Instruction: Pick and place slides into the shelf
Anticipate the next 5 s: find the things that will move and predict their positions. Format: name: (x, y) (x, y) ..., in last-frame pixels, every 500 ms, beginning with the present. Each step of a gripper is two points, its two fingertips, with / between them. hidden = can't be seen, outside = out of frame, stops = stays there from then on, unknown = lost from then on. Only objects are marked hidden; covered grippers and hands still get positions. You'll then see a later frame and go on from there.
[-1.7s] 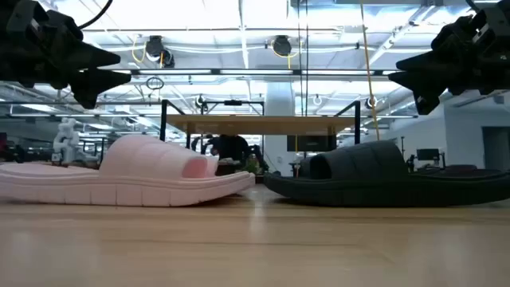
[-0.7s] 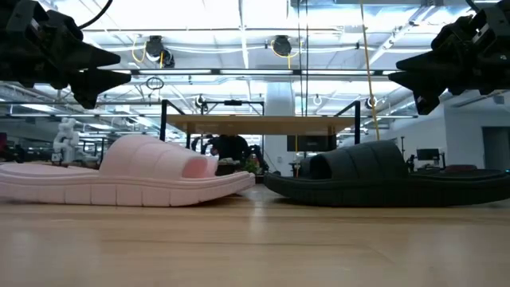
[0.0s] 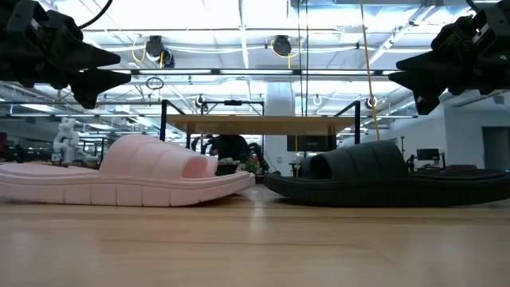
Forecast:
robot's left gripper: (129, 77)/(118, 61) (129, 77)/(118, 61) (130, 78)/(120, 62) (128, 33)/(116, 8) (128, 26)/outside (154, 73)/(162, 47) (167, 136)/(185, 112) (165, 151)/(184, 128) (169, 147)/(186, 123) (160, 135)/(178, 111) (138, 109)/(154, 86)
robot's right gripper: (398, 79)/(392, 88) (396, 63)/(391, 74) (406, 5)/(398, 19) (408, 4)/(403, 16) (411, 5)/(406, 17) (415, 4)/(410, 16) outside/(412, 3) outside outside outside (268, 30)/(268, 46)

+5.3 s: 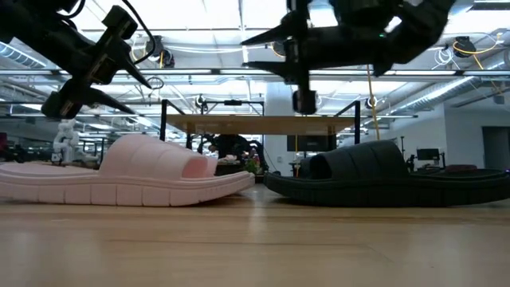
robot's right gripper: (240, 47)/(242, 63) (208, 90)/(215, 103) (218, 128)/(227, 140) (221, 132)/(230, 143) (206, 133)/(216, 144) (216, 145)/(226, 155) (219, 147)/(229, 156) (217, 150)/(227, 159) (203, 155)/(212, 166) (196, 147)/(205, 158) (199, 150)/(202, 154)

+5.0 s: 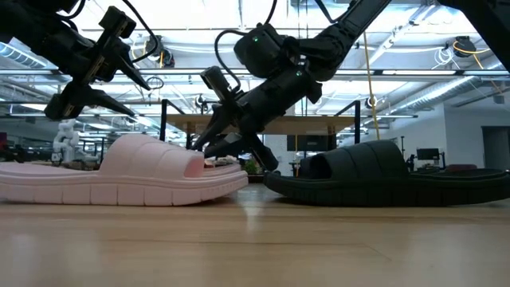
pink slide sandal: (139, 170) (139, 167) (142, 157) (155, 144) (167, 128) (174, 92) (175, 30) (176, 11) (179, 0) stops
robot's left gripper: (135, 112)/(149, 90) (135, 112)/(149, 90) (136, 111)/(149, 89) (162, 72)/(167, 47) (168, 39)/(166, 10) outside outside outside outside outside outside
robot's right gripper: (199, 150)/(202, 154) (196, 143)/(196, 143) (193, 127)/(193, 128) (206, 102)/(206, 102) (208, 87)/(208, 87) (217, 48)/(217, 48) (227, 11)/(227, 11) (230, 1)/(230, 1) outside stops

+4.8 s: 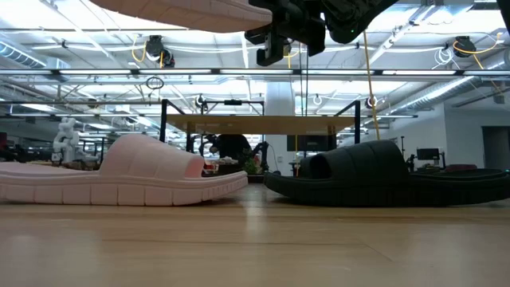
pink slide sandal: (177, 0) (176, 0) (176, 0) (172, 0) (168, 0) (195, 31) (209, 74) (211, 83) (206, 92) (202, 102) (200, 106)
robot's left gripper: outside outside outside outside (176, 7)/(176, 7) (193, 43)/(193, 43) (209, 79)/(209, 79) (209, 81)/(209, 81) (207, 87)/(207, 87) (205, 102)/(205, 102) (203, 108)/(203, 108)

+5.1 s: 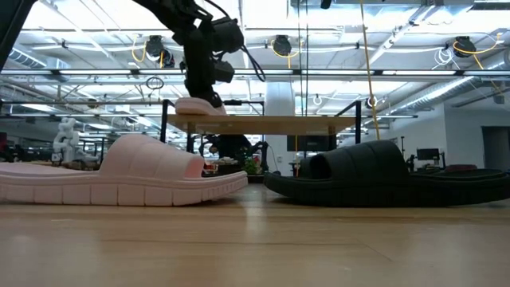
robot's left gripper: (203, 109)/(203, 109) (202, 111)/(202, 113) (201, 110)/(204, 116) (199, 97)/(204, 104) (191, 33)/(197, 34) outside (135, 11)/outside (137, 79)/(159, 49) (131, 121)/(158, 95) (125, 135)/(153, 113) (133, 153)/(161, 132)

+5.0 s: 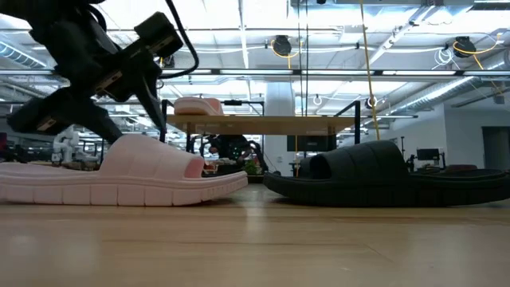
pink slide sandal: (120, 176) (119, 147) (119, 78) (142, 3) (197, 20) (235, 24) (243, 26) (245, 27) (249, 26) (249, 26) (246, 30)
robot's left gripper: (133, 153)/(161, 132) (162, 162)/(170, 155) (182, 44)/(183, 43) outside outside outside (251, 8)/(251, 8) (251, 8)/(251, 7) (255, 6)/(255, 5) (255, 8)/(256, 3) (252, 13)/(252, 8)

